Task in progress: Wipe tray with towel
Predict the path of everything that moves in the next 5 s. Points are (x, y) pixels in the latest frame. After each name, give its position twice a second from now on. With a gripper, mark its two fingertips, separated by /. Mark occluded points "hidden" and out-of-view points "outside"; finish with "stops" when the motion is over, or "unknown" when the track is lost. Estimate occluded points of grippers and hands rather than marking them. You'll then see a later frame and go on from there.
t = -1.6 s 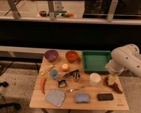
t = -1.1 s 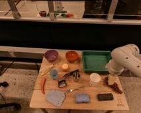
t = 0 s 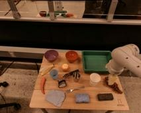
robot's right gripper: (110, 83)/(106, 67) (110, 83)/(106, 67) (108, 84)/(104, 68) (95, 86)/(90, 69) (88, 89)/(82, 72) (87, 90)/(81, 73) (85, 92)/(79, 75) (79, 95)/(73, 77) (71, 103)/(64, 85) (70, 104)/(62, 86) (68, 105)/(60, 87)

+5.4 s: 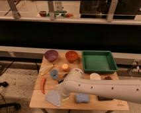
light blue-grey towel: (56, 98) (56, 98) (56, 98) (56, 98) (56, 98) (55, 98) (54, 98) (53, 96) (54, 92) (59, 87) (69, 77)
robot's right gripper: (62, 104)/(54, 87) (60, 106)/(52, 89) (59, 107)/(50, 91) (59, 106)/(51, 92) (60, 106)/(52, 91) (60, 105)/(53, 91) (58, 101)/(54, 95) (57, 98)/(56, 96) (58, 94)/(57, 93) (64, 89)/(63, 87) (72, 79)/(72, 78)

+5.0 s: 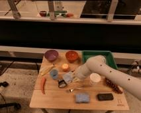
light blue-grey towel: (69, 77) (73, 73) (73, 73) (84, 67) (92, 63) (92, 63) (92, 60) (92, 60) (93, 60) (92, 61) (91, 62)
robot's right gripper: (72, 79)/(72, 78) (77, 75)/(76, 73) (77, 74)/(76, 73) (87, 70)/(87, 68) (95, 65)/(95, 64) (95, 65)/(95, 63) (94, 62)/(94, 61) (95, 62)/(95, 61) (95, 62)/(95, 61) (94, 62)/(94, 61) (93, 64)/(93, 63)

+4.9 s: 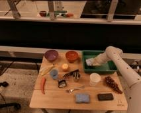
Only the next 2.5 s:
light blue-grey towel: (91, 62) (91, 63) (95, 63) (98, 63) (100, 62) (101, 61)
robot's right gripper: (93, 64)/(93, 62) (93, 65)/(93, 63) (96, 65)/(96, 64) (99, 64)/(99, 63) (102, 64)/(102, 63) (102, 63)/(102, 61)

